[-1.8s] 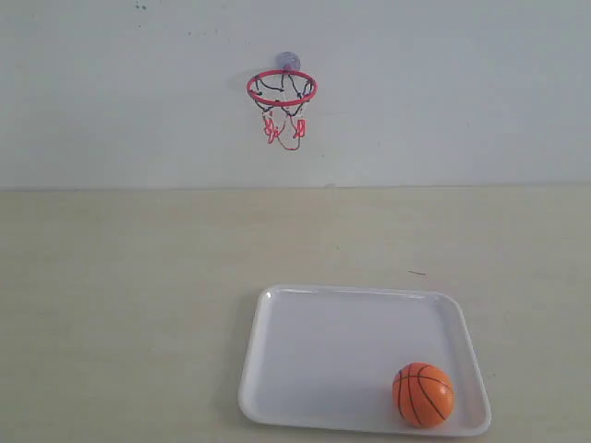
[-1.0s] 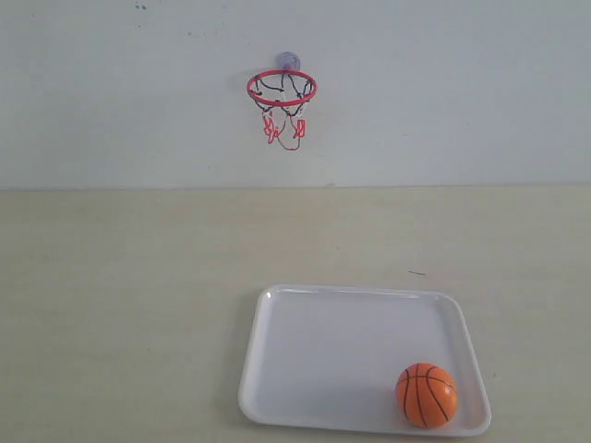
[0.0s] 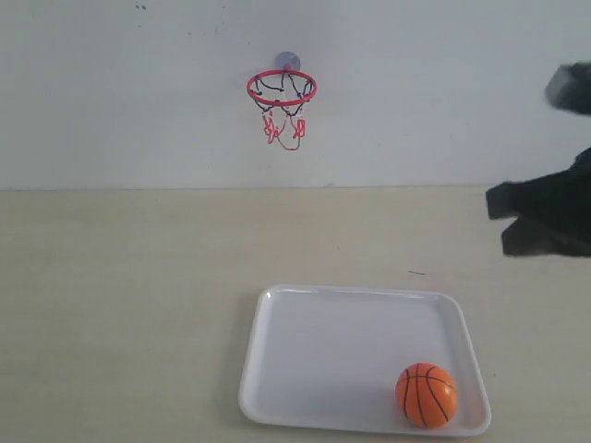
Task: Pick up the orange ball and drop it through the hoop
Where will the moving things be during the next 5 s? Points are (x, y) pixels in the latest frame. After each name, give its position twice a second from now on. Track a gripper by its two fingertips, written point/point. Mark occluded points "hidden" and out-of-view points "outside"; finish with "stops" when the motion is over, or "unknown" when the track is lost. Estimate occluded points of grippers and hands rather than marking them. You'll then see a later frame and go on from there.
small orange basketball: (427, 395) (427, 395) (427, 395) (427, 395) (426, 395) (417, 364) (372, 250) (366, 146) (357, 85) (303, 62) (300, 58)
robot's right gripper: (507, 238)/(510, 238) (434, 309)/(434, 309) (404, 332)/(461, 298) (398, 392)/(453, 362) (395, 402)/(443, 377) (398, 396)/(444, 375) (350, 224)/(392, 201) (309, 183)/(344, 157) (332, 79)/(362, 89) (299, 30)/(326, 42) (302, 27)/(329, 38)

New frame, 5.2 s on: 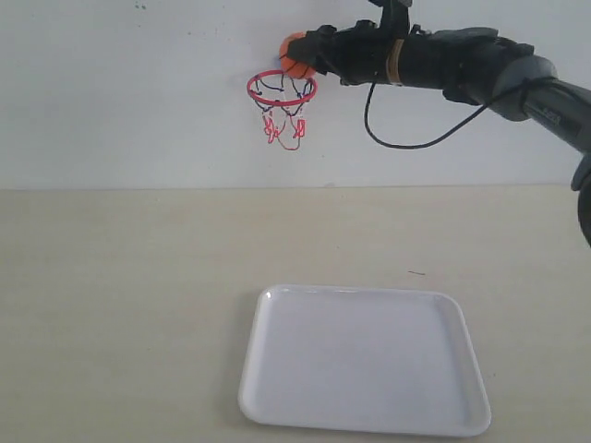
small orange basketball: (299, 56) (279, 60) (278, 139) (247, 185) (222, 192) (197, 207) (182, 219) (182, 214) (192, 211) (203, 207) (209, 205)
robot's right gripper: (287, 49)/(312, 58) (269, 54)/(296, 60) (273, 49)/(306, 58) (289, 64)/(289, 64) (334, 68)/(334, 68) (416, 108)/(416, 108) (461, 71)/(461, 71) (425, 107)/(425, 107) outside outside outside

